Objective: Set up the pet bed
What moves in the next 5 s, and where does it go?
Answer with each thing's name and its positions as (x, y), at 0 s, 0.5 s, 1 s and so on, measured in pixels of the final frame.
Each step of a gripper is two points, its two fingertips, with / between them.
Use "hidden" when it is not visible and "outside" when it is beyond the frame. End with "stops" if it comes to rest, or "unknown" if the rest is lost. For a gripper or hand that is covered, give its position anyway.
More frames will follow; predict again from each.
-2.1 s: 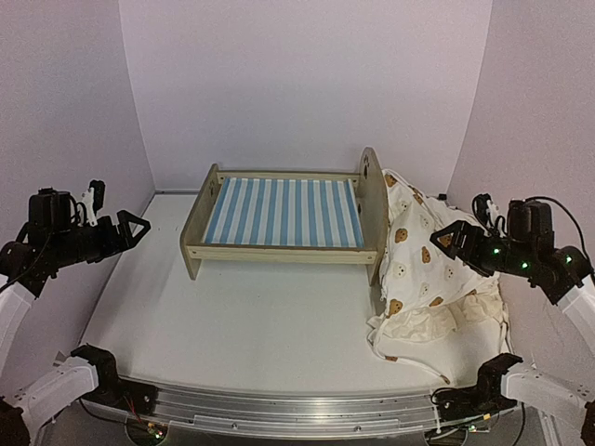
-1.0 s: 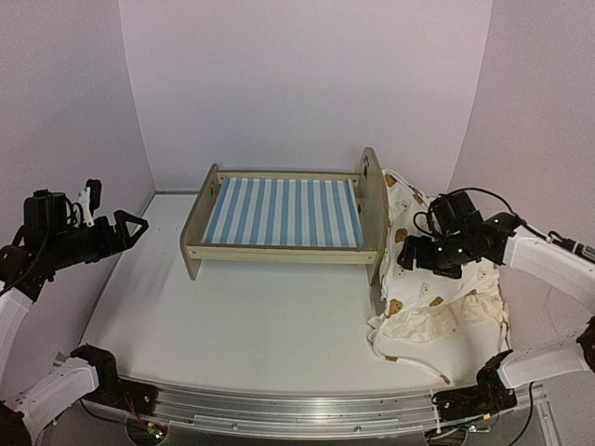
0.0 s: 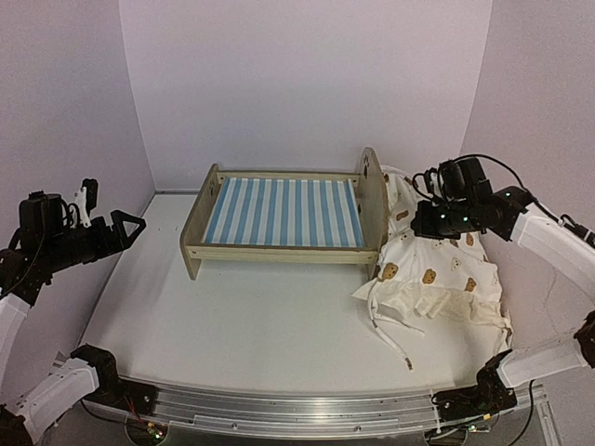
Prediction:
cream bear-print cushion: (432, 256) (415, 273) (399, 284) (401, 284) (408, 284) (421, 277) (436, 269) (441, 269) (433, 271) (357, 270) (294, 279)
robot's left gripper: (119, 235)/(145, 223) (118, 235)/(144, 223) (117, 234)/(142, 222) (144, 227)/(161, 214) (185, 221)/(196, 207) (272, 263)/(292, 267) (365, 305)/(386, 335) (393, 293)/(419, 322) (415, 291)/(416, 292) (339, 217)/(339, 217) (327, 265)/(330, 270)
robot's right gripper: (413, 225)/(413, 225) (425, 194)/(438, 199) (393, 221)/(425, 235) (380, 226)/(417, 234) (403, 244)/(404, 244) (476, 210)/(476, 210) (475, 215)/(475, 215) (475, 217)/(475, 217) (473, 217)/(473, 217) (439, 213)/(448, 213) (447, 232)/(469, 233)

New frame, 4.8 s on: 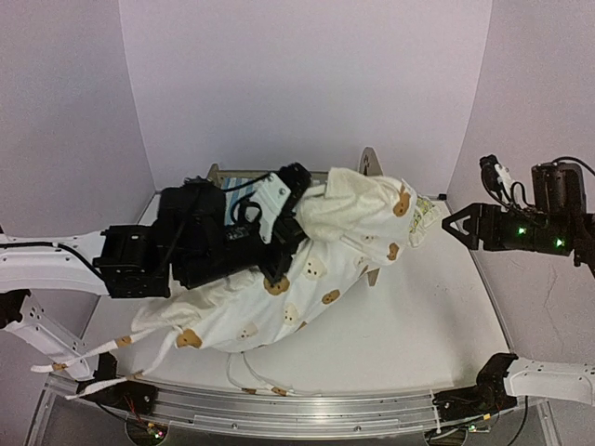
cream bear-print cushion: (284, 265) (314, 307) (332, 333) (331, 334) (330, 331) (324, 309) (289, 219) (268, 193) (268, 189) (282, 201) (283, 209)
robot's left gripper: (316, 225)/(316, 226) (323, 297)/(344, 340) (269, 294)/(306, 319) (215, 324)/(251, 332) (246, 335)/(270, 340) (270, 296)/(270, 296) (246, 155)/(249, 155) (249, 114)/(252, 114) (230, 136)/(231, 136) (236, 161)/(236, 161) (223, 174)/(248, 174)
robot's right gripper: (444, 222)/(464, 224) (439, 245)/(467, 247) (411, 281)/(445, 282) (388, 300)/(421, 299) (385, 306)/(401, 306) (382, 281)/(382, 281) (355, 177)/(355, 177) (330, 164)/(330, 164) (326, 163)/(326, 163) (338, 167)/(338, 167) (332, 175)/(354, 179)

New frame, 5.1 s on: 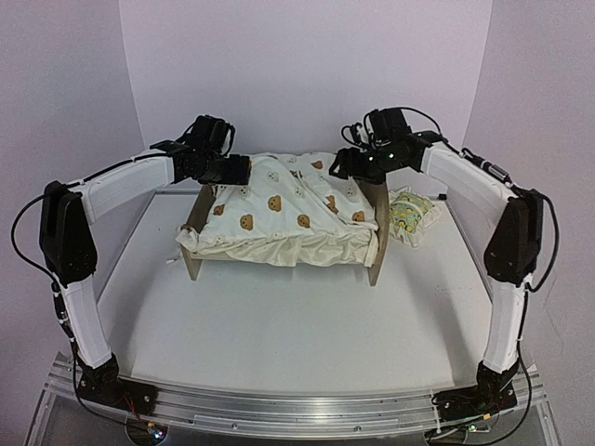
robot's left gripper: (221, 174)/(249, 174) (216, 164)/(251, 164) (247, 204)/(278, 209) (248, 212)/(279, 218) (251, 215)/(281, 222) (268, 209)/(297, 217) (313, 210)/(342, 227) (307, 209)/(336, 228) (288, 208)/(319, 228) (244, 215)/(279, 235) (229, 227)/(265, 244)
robot's right gripper: (333, 171)/(355, 175) (318, 177)/(340, 176) (308, 195)/(325, 192) (311, 199)/(321, 197) (317, 196)/(317, 196) (363, 178)/(363, 178) (408, 197)/(408, 197) (408, 240)/(422, 238) (377, 220)/(394, 218) (316, 191)/(333, 190) (299, 188)/(315, 185)

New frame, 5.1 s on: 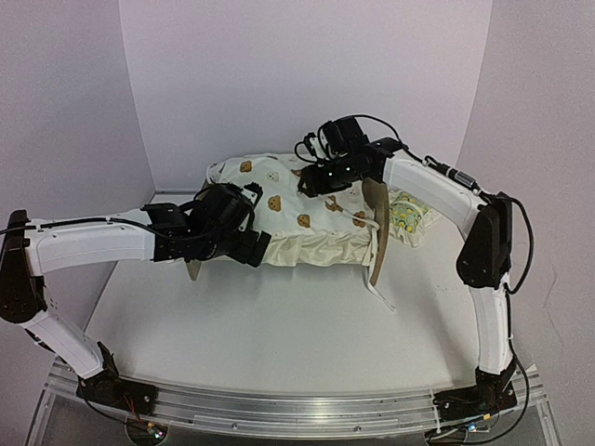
cream bear-print cushion: (283, 210) (283, 210) (284, 212) (284, 211) (284, 211) (284, 211) (284, 211) (284, 211) (283, 209) (279, 201) (275, 198)
robot's left gripper: (229, 228)/(266, 245) (230, 229)/(266, 245) (240, 225)/(276, 242) (242, 226)/(277, 243) (241, 228)/(276, 244) (241, 229)/(276, 245) (263, 214)/(299, 231) (305, 204)/(336, 225) (324, 210)/(325, 210) (307, 185)/(307, 185) (295, 178)/(296, 178)
robot's right gripper: (301, 188)/(318, 184) (311, 192)/(317, 190) (320, 191)/(322, 190) (328, 182)/(337, 179) (325, 197)/(336, 192) (330, 203)/(332, 202) (350, 188)/(351, 188) (374, 170)/(374, 170) (382, 158)/(382, 158) (382, 161)/(382, 161) (370, 176)/(370, 176)

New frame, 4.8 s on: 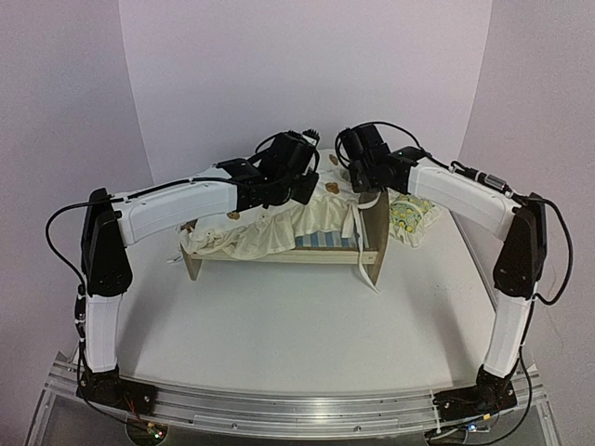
cream bear-print cushion: (276, 198) (273, 199) (271, 199) (273, 201) (275, 203) (278, 204) (282, 205) stops
robot's left gripper: (299, 178)/(299, 178) (292, 182)/(293, 182) (289, 182)/(290, 183) (292, 185)/(293, 186) (290, 191)/(291, 191) (291, 192)/(292, 192) (297, 193)/(298, 194) (319, 205)/(321, 206) (312, 211)/(338, 221) (291, 215)/(320, 230) (309, 291)/(331, 319)
robot's right gripper: (375, 172)/(375, 172) (374, 169)/(374, 169) (382, 166)/(382, 166) (380, 179)/(380, 179) (376, 193)/(377, 192) (366, 194)/(382, 188) (364, 192)/(389, 185) (388, 231)/(419, 225) (390, 252)/(419, 246) (381, 244)/(405, 240) (397, 265)/(423, 262)

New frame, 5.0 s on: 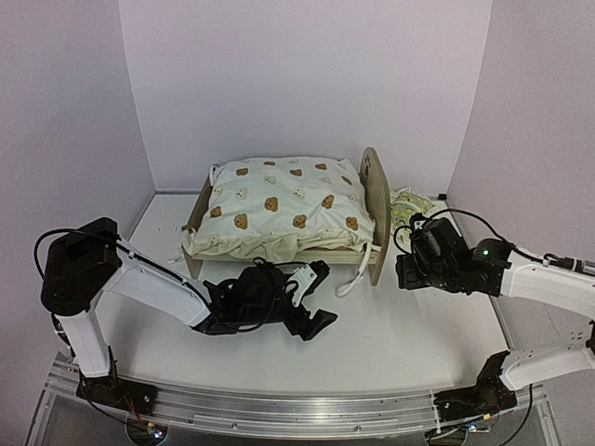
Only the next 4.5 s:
cream bear-print cushion: (284, 208) (284, 208) (284, 208) (277, 209) (269, 209) (266, 209) (262, 209) stops
wooden pet bed frame with striped base: (287, 217) (287, 217) (287, 217) (282, 218) (274, 219) (272, 219) stops
robot's left gripper: (313, 291)/(335, 317) (319, 293)/(341, 318) (318, 294)/(340, 320) (318, 298)/(339, 323) (317, 294)/(340, 325) (320, 276)/(343, 302) (333, 279)/(354, 302) (344, 276)/(362, 295) (348, 274)/(365, 288) (349, 272)/(365, 286)
robot's right gripper: (398, 267)/(423, 264) (376, 236)/(400, 232) (381, 224)/(401, 222) (382, 221)/(386, 221) (372, 221)/(375, 221) (372, 218)/(376, 218) (369, 211)/(374, 211) stops

